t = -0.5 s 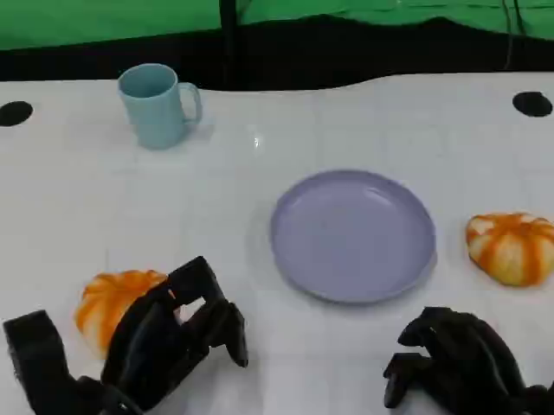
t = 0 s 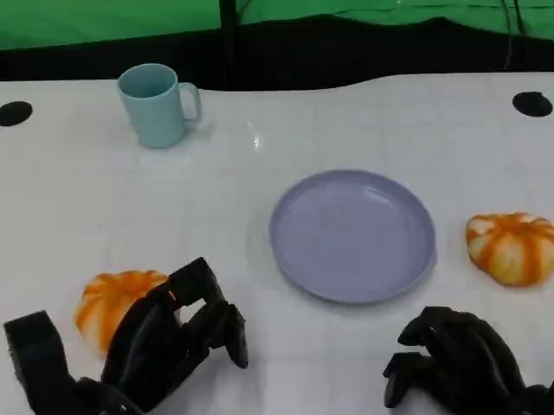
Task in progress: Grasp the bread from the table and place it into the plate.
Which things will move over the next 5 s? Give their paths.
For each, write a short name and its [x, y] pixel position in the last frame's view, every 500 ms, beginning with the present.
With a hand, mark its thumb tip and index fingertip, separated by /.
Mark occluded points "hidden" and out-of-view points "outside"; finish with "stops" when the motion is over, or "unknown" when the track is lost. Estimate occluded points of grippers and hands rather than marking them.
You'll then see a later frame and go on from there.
orange striped bread roll: [127, 314] [127, 314] [127, 314] [127, 314] [127, 314] [127, 314] [137, 297] [150, 275] [163, 253] [217, 212] [279, 188]
left black robot hand: [243, 366]/[230, 319] [238, 343]/[238, 300] [232, 321]/[246, 280] [213, 318]/[227, 273] [185, 328]/[191, 274] [156, 339]/[154, 275] [156, 327]/[153, 263] [162, 309]/[161, 249] [168, 291]/[169, 234] [220, 258]/[223, 201] [269, 234]/[285, 182]

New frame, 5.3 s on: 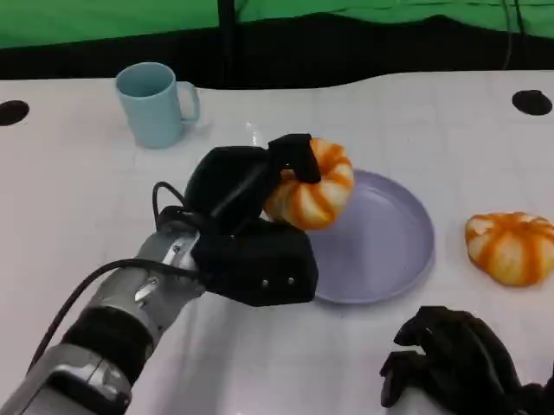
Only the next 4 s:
orange striped bread roll: [308, 184] [330, 191] [353, 223] [371, 253] stops
left black robot hand: [293, 230]/[314, 179] [316, 228]/[336, 181] [327, 235]/[347, 178] [332, 242]/[353, 174] [317, 255]/[341, 183] [295, 272]/[317, 233] [261, 331]/[257, 291] [244, 372]/[227, 318] [239, 377]/[220, 327]
right black robot hand: [386, 405]/[396, 341] [380, 407]/[390, 344] [377, 409]/[387, 346] [376, 412]/[386, 348] [378, 410]/[389, 346] [380, 409]/[391, 346] [383, 413]/[393, 348] [384, 413]/[395, 352] [387, 413]/[398, 350]

